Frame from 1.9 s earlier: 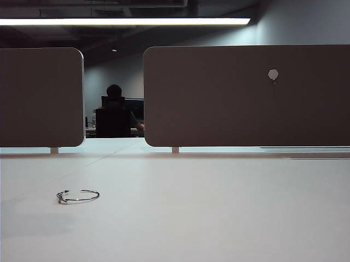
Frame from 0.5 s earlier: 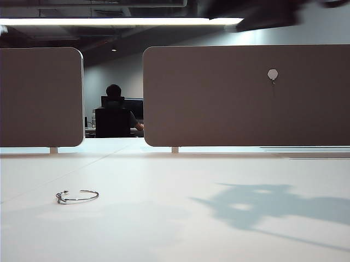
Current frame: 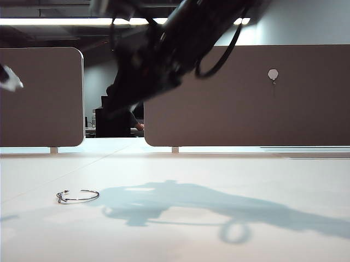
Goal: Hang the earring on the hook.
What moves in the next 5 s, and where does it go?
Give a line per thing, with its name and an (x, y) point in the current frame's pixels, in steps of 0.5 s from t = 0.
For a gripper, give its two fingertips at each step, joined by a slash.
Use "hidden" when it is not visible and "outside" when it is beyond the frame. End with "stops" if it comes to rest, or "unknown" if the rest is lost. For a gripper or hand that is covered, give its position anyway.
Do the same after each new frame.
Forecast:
silver hoop earring: (78, 196) (78, 196) (78, 196) (84, 194) (73, 192) (59, 194) (55, 196) (90, 127) (205, 15) (268, 45) (273, 71)
robot's left gripper: outside/(8, 80) outside/(0, 102) outside outside outside outside outside outside outside (116, 51)/(148, 39) (131, 72)/(162, 64)
robot's right gripper: (108, 116)/(130, 108) (68, 166)/(94, 149) (63, 202)/(80, 187) (73, 204)/(80, 198) (77, 147)/(78, 146) (70, 115)/(99, 117) (58, 199)/(84, 190) (80, 187)/(82, 187) (222, 13)/(223, 13) (275, 46)/(276, 46) (281, 73)/(282, 73)

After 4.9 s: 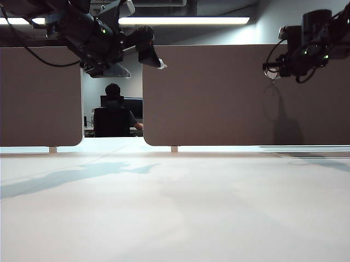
silver hoop earring: (273, 70) (273, 78) (273, 87) (272, 91) (270, 92) (272, 93) stops
robot's left gripper: (131, 72)/(162, 63) (132, 72)/(162, 64) (132, 73)/(162, 64) (132, 77)/(162, 68) (132, 80)/(162, 71) (121, 39)/(153, 26) outside outside outside outside outside
robot's right gripper: (281, 70)/(282, 70) (279, 87)/(280, 87) (277, 87)/(278, 87) (272, 92)/(280, 90) (276, 84)/(288, 80) (288, 63)/(290, 62) (248, 4)/(249, 4) outside outside (332, 56)/(334, 57) (336, 132)/(337, 133)

